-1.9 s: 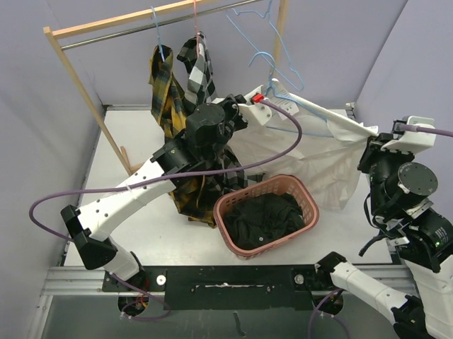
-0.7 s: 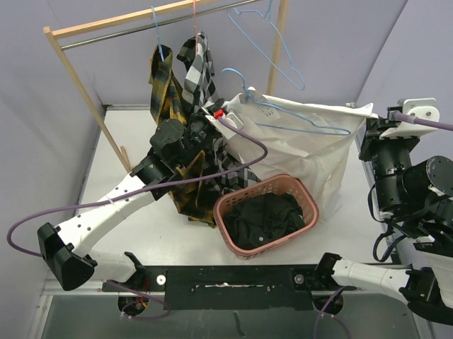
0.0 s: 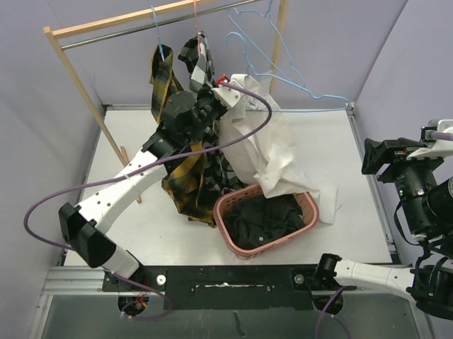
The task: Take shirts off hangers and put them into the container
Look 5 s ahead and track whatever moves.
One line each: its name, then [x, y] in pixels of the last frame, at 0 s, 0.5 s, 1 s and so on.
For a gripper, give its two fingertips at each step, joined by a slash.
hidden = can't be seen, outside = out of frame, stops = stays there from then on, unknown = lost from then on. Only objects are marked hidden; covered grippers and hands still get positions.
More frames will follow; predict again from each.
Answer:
white shirt: [268, 148] [273, 155] [273, 162] [273, 163] [272, 158] [289, 149] [299, 153] [299, 159] stops
light blue wire hanger: [270, 89] [290, 109] [293, 130] [287, 131] [290, 120] [335, 105] [379, 96] [344, 100] [275, 107] [259, 113] [257, 118]
robot's left gripper: [229, 85]/[229, 85] [253, 99]/[253, 99] [260, 111]/[260, 111] [259, 112]/[259, 112] [257, 104]/[257, 104] [274, 80]/[279, 86] [248, 92]/[267, 110] [223, 109]/[240, 122] [226, 166]/[235, 182] [223, 171]/[231, 188] [223, 172]/[231, 189]
robot's right gripper: [365, 136]/[392, 136] [358, 146]/[377, 140] [321, 156]/[342, 143] [316, 156]/[334, 145] [321, 153]/[321, 153] [339, 144]/[339, 144] [384, 147]/[384, 147] [354, 151]/[354, 151] [286, 143]/[286, 143] [280, 147]/[280, 147] [277, 151]/[277, 151]

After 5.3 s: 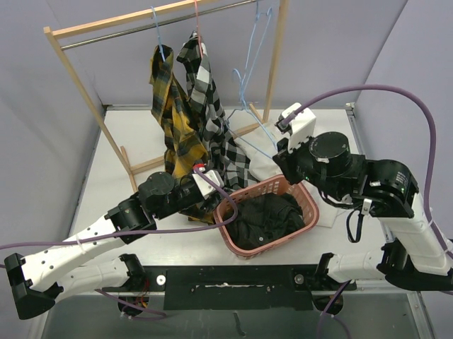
light blue wire hanger: [252, 123] [249, 103] [262, 93] [274, 83] [279, 71] [249, 50] [246, 38] [246, 35] [243, 37] [241, 40] [241, 43]
robot's right gripper: [274, 155]/[274, 155] [266, 136]/[266, 136] [258, 141]/[258, 141] [278, 124]/[278, 124] [286, 106]/[286, 106] [269, 83]/[269, 83] [264, 72]/[264, 72] [268, 67]/[268, 67] [251, 78]/[269, 69] [280, 132]/[306, 124] [306, 151]/[329, 157]

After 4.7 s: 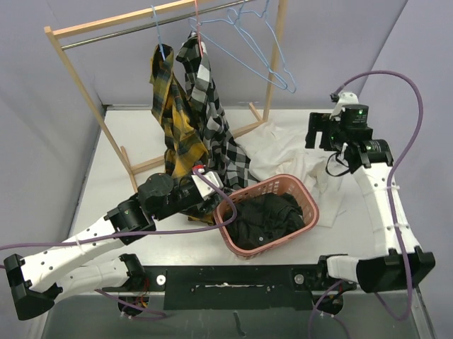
white shirt: [299, 160] [299, 160] [299, 160] [299, 160] [297, 158] [305, 134] [329, 120] [306, 160] [275, 199] [274, 210] [277, 209]
robot's right gripper: [307, 138]/[332, 138] [301, 156]/[323, 162] [297, 167]/[317, 174] [299, 175]/[316, 182] [310, 171]/[311, 171] [336, 100]/[337, 100] [375, 56]/[376, 56] [324, 95]/[325, 95] [260, 182]/[260, 181] [272, 211]/[272, 211] [263, 219]/[264, 219]

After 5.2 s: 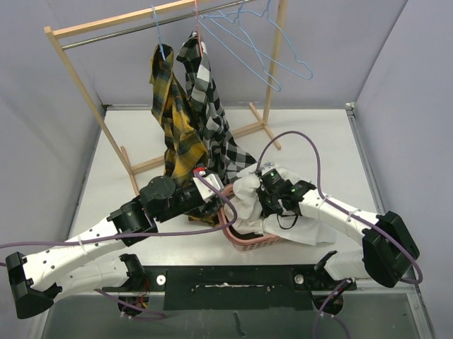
white shirt: [278, 208] [278, 206] [276, 204] [275, 202] [275, 202] [275, 202] [274, 201] [269, 198] [266, 199] stops
robot's right gripper: [265, 213]/[265, 213] [262, 203]/[276, 198] [294, 200]/[314, 197] [303, 217]/[326, 217] [303, 216]/[320, 218] [309, 217]/[314, 218] [312, 217]/[312, 217] [299, 179]/[299, 179] [283, 134]/[283, 134] [281, 201]/[281, 201] [269, 217]/[269, 217]

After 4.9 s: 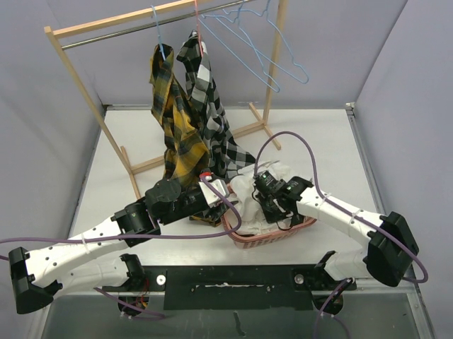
robot's right gripper: [271, 219]/[271, 219] [265, 208]/[279, 205] [299, 168]/[322, 171] [302, 161]/[318, 170] [298, 167]/[310, 178] [297, 168]/[302, 174] [303, 169]/[312, 183] [300, 172]/[306, 188] [305, 163]/[305, 163] [305, 141]/[316, 149] [299, 165]/[308, 179]

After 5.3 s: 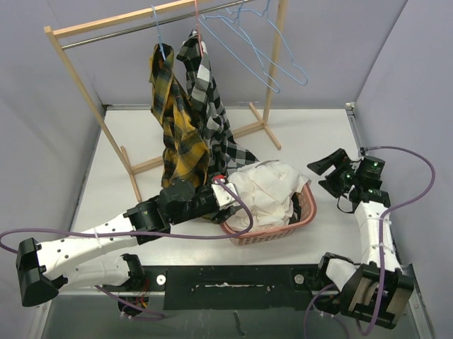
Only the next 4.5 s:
white shirt: [263, 195] [263, 195] [263, 195] [262, 195] [262, 198] [262, 199] [265, 196] [264, 198] [262, 202] [261, 204]
robot's left gripper: [236, 188]/[243, 204] [237, 189]/[243, 205] [237, 189]/[243, 205] [237, 189]/[243, 205] [237, 189]/[244, 205] [238, 190]/[244, 206] [238, 190]/[244, 206] [235, 187]/[242, 203] [222, 172]/[232, 186] [221, 171]/[232, 184]
robot's right gripper: [309, 166]/[319, 180] [306, 174]/[315, 189] [302, 168]/[308, 184] [297, 168]/[302, 183] [297, 177]/[303, 191] [300, 180]/[300, 180] [311, 148]/[311, 148] [284, 163]/[284, 163] [281, 178]/[281, 178] [262, 208]/[262, 208]

